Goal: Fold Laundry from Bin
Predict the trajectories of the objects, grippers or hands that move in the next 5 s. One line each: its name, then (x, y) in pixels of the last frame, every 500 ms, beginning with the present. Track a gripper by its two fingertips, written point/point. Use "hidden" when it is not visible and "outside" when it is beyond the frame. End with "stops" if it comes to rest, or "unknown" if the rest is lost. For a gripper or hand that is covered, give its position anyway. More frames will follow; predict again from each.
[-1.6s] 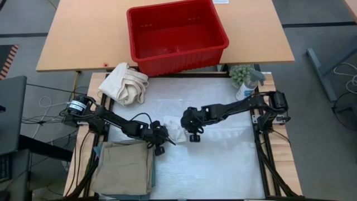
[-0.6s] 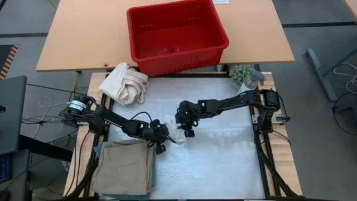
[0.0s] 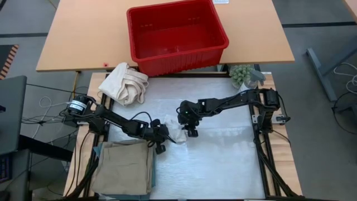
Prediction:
robot's left gripper: (168, 138)/(168, 138) (168, 137)/(168, 137) (169, 137)/(169, 137) (169, 137)/(169, 137) (169, 137)/(169, 137) (169, 136)/(169, 136) (169, 135)/(169, 135) (171, 135)/(171, 135) (170, 138)/(170, 138) (173, 132)/(173, 132) (178, 128)/(178, 128)
robot's right gripper: (181, 129)/(181, 125) (181, 129)/(181, 129) (173, 125)/(173, 125) (171, 122)/(171, 119) (181, 130)/(179, 123) (180, 132)/(179, 126) (177, 129)/(177, 129) (168, 128)/(167, 126) (169, 123)/(168, 115) (186, 124)/(185, 121) (179, 121)/(179, 120)

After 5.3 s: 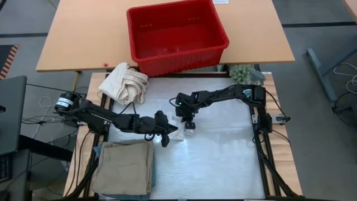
robot's left gripper: (178, 128)/(178, 128) (176, 133)/(176, 133) (168, 142)/(168, 142) (165, 140)/(165, 140) (165, 140)/(165, 140) (165, 140)/(165, 140) (164, 139)/(164, 139) (164, 139)/(164, 139) (164, 139)/(164, 139) (164, 135)/(164, 135) (160, 109)/(163, 111)
robot's right gripper: (183, 122)/(183, 122) (182, 135)/(182, 135) (178, 128)/(178, 127) (174, 142)/(174, 142) (171, 128)/(171, 127) (171, 102)/(171, 102) (173, 130)/(173, 130) (173, 132)/(173, 132) (167, 103)/(167, 103) (178, 101)/(178, 98) (194, 105)/(194, 97)

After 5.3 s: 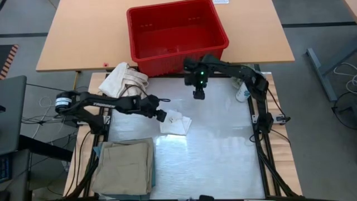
small white garment: (175, 123) (177, 124) (179, 126) (181, 127) (182, 129) stops
robot's left gripper: (159, 112)/(165, 115) (165, 114)/(170, 117) (169, 114)/(169, 114) (177, 116)/(177, 116) (179, 122)/(179, 122) (178, 125)/(178, 125) (178, 128)/(178, 128) (178, 128)/(178, 128) (178, 128)/(178, 128) (179, 127)/(179, 127) (176, 119)/(176, 119)
robot's right gripper: (196, 100)/(197, 92) (195, 96)/(197, 89) (195, 97)/(196, 89) (201, 107)/(202, 98) (196, 123)/(198, 114) (185, 130)/(183, 117) (183, 126)/(180, 115) (180, 128)/(175, 117) (180, 130)/(176, 119) (178, 124)/(177, 124) (188, 127)/(188, 126)

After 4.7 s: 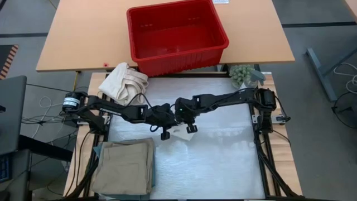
small white garment: (181, 128) (184, 132) (186, 135) (188, 139) (189, 141) stops
robot's left gripper: (178, 124)/(178, 124) (178, 121)/(178, 121) (178, 133)/(178, 133) (180, 134)/(180, 134) (182, 128)/(182, 128) (184, 129)/(184, 129) (185, 127)/(185, 127) (185, 119)/(185, 124) (185, 132)/(184, 136) (185, 125)/(184, 128) (181, 123)/(183, 128)
robot's right gripper: (180, 122)/(180, 121) (189, 133)/(189, 132) (188, 147)/(188, 146) (192, 145)/(192, 144) (195, 140)/(195, 139) (196, 140)/(196, 139) (196, 141)/(198, 138) (195, 138)/(200, 132) (195, 132)/(198, 129) (196, 145)/(202, 145) (201, 143)/(208, 146)

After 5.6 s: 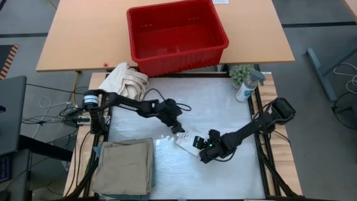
small white garment: (191, 142) (191, 142) (189, 141) (188, 141) (184, 138) (171, 140) (158, 142) (145, 146) (131, 156) (131, 160) (130, 163)
robot's left gripper: (181, 127)/(184, 132) (186, 132)/(189, 137) (183, 131)/(186, 135) (182, 134)/(182, 135) (179, 130)/(179, 130) (163, 126)/(163, 126) (152, 129)/(152, 129) (142, 138)/(142, 138) (124, 151)/(124, 151) (124, 159)/(124, 159) (121, 159)/(123, 160)
robot's right gripper: (197, 144)/(204, 146) (197, 144)/(204, 147) (197, 145)/(201, 146) (197, 144)/(197, 145) (191, 141)/(191, 141) (178, 136)/(178, 136) (169, 134)/(169, 134) (150, 150)/(150, 150) (142, 160)/(142, 160) (142, 171)/(142, 170) (142, 170)/(144, 165)

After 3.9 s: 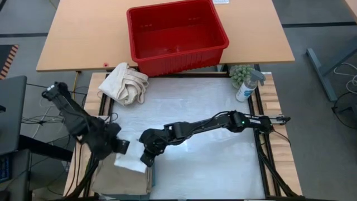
small white garment: (132, 155) (131, 159) (130, 163) (129, 164) (129, 164) (129, 165) (131, 167) (141, 161) (160, 146) (179, 131) (190, 122)
folded khaki trousers: (123, 167) (123, 167) (123, 167) (123, 167) (123, 167) (123, 168) (125, 169) (135, 163) (154, 148) (173, 133) (184, 124)
folded teal garment: (125, 171) (125, 171) (125, 171) (125, 171) (125, 171) (125, 172) (127, 172) (138, 168) (156, 154) (174, 140) (185, 132)
robot's left gripper: (126, 148)/(126, 148) (123, 158)/(123, 158) (122, 161)/(122, 161) (116, 158)/(124, 160) (100, 159)/(110, 162) (111, 172)/(111, 173) (112, 180)/(112, 180) (132, 172)/(132, 172) (167, 136)/(167, 136) (174, 124)/(174, 124) (158, 107)/(161, 111)
robot's right gripper: (142, 160)/(142, 160) (142, 170)/(142, 169) (142, 170)/(143, 167) (146, 163)/(148, 157) (162, 143)/(165, 136) (180, 136)/(180, 136) (184, 135)/(184, 135) (192, 124)/(192, 124) (197, 115)/(197, 114) (212, 117)/(215, 115) (218, 131)/(230, 130)

